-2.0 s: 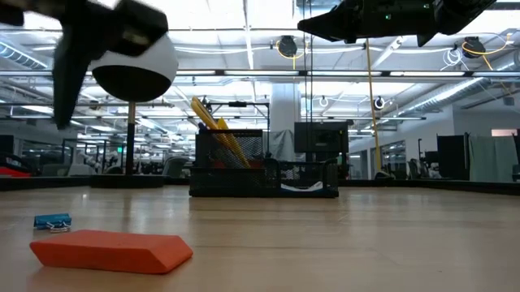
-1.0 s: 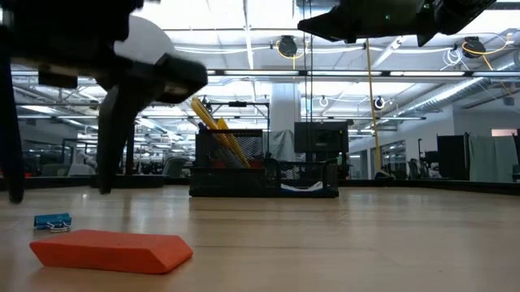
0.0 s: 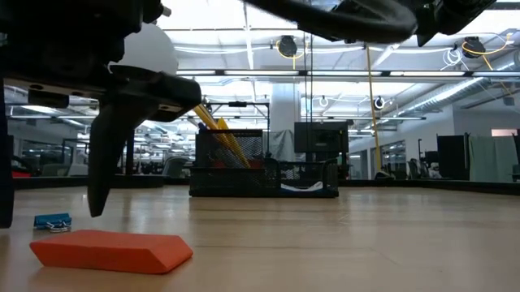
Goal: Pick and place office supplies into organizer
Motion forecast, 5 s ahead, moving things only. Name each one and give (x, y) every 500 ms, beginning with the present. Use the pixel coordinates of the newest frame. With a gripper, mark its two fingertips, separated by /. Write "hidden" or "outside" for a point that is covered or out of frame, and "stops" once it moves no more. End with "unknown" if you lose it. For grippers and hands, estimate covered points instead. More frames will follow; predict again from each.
blue binder clip: (53, 222) (53, 222) (53, 222) (74, 205) (95, 189) (128, 163) (190, 153) (220, 154) (226, 154) hidden hidden
robot's left gripper: (96, 218)/(2, 232) (97, 226)/(4, 242) (97, 228)/(8, 243) (69, 233)/(35, 239) (65, 233)/(37, 237) (141, 162)/(126, 165) (198, 150)/(191, 154) (223, 150)/(219, 154) (232, 149)/(228, 153) (233, 148)/(226, 154) (246, 140)/(236, 152)

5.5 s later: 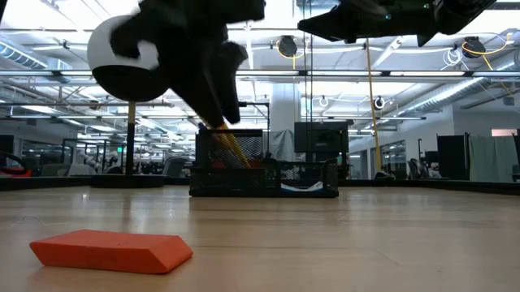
red eraser: (111, 251) (111, 251) (111, 251) (111, 251) (111, 251) (111, 251) (111, 251) (128, 248) (142, 247) (156, 245) (170, 243)
robot's left gripper: (239, 123)/(223, 127) (220, 81)/(192, 63) (188, 75)/(150, 47) (166, 138)/(114, 118) (173, 164)/(111, 151) (145, 193)/(49, 190) (153, 246)/(66, 285) (133, 260)/(72, 285) (125, 254)/(106, 261) (189, 132)/(180, 132) (148, 107)/(128, 103)

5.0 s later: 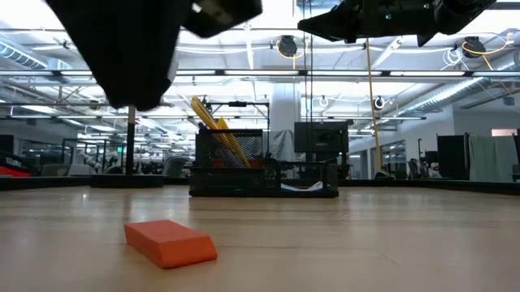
red eraser: (170, 243) (170, 243) (170, 243) (170, 243) (170, 243) (170, 243) (170, 243) (170, 243) (170, 243) (184, 241) (197, 206)
robot's left gripper: (148, 107)/(128, 103) (162, 107)/(140, 105) (211, 96)/(193, 93) (222, 103)/(204, 100) (221, 134)/(174, 136) (233, 133)/(92, 131) (212, 174)/(76, 179) (215, 250)/(96, 283) (210, 270)/outside (193, 271)/(170, 277) (201, 226)/(178, 232)

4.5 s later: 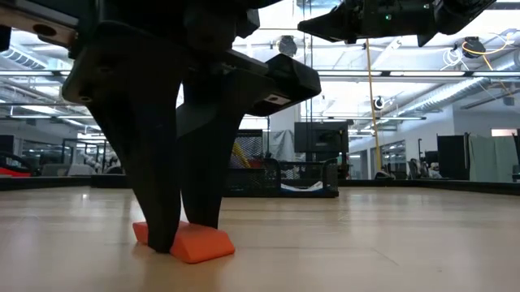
red eraser: (184, 241) (197, 206) (198, 160) (210, 146) (219, 142) (223, 141) (227, 142) (227, 144) (231, 182) (230, 189) (230, 189)
robot's left gripper: (193, 271)/(170, 277) (201, 226)/(178, 232) (215, 148)/(201, 152) (219, 143)/(211, 147) (226, 140)/(220, 144) (233, 138)/(228, 142) (234, 141)/(230, 144) (234, 142)/(230, 145) (240, 140)/(230, 149) (255, 141)/(248, 153) (278, 136)/(280, 146)

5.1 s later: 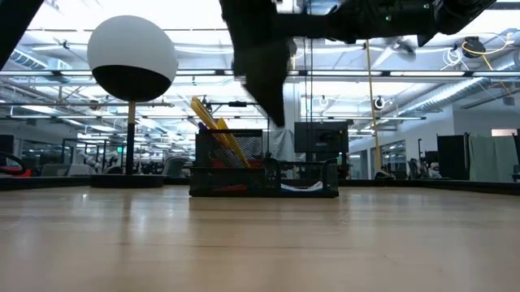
robot's left gripper: (282, 120)/(283, 128) (281, 19)/(284, 15) (258, 18)/(258, 9) (258, 13)/(258, 2) (257, 40)/(260, 33) (255, 41)/(259, 33) (246, 36)/(248, 26) (200, 24)/(200, 12) (191, 21)/(190, 8) (175, 3)/outside (162, 1)/outside
robot's right gripper: (301, 26)/(300, 27) (301, 24)/(300, 26) (301, 21)/(300, 24) (302, 20)/(301, 29) (313, 2)/(307, 14) outside/(308, 10) (311, 7)/(308, 18) outside/(318, 5) outside outside outside

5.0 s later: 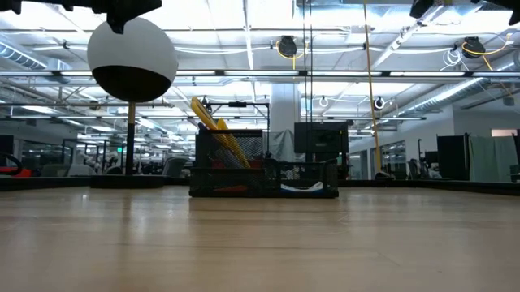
robot's left gripper: (162, 1)/outside outside outside (134, 3)/outside (129, 19)/(121, 2) (136, 42)/(129, 29) (139, 69)/(135, 61) (137, 96)/(135, 92) (138, 106)/(135, 105) (138, 107)/(136, 106) (141, 84)/(140, 79)
robot's right gripper: outside outside outside outside outside (401, 18)/(394, 28) (391, 70)/(386, 76) (396, 102)/(391, 106) (401, 127)/(397, 129) (402, 130)/(398, 131) (397, 118)/(393, 121)

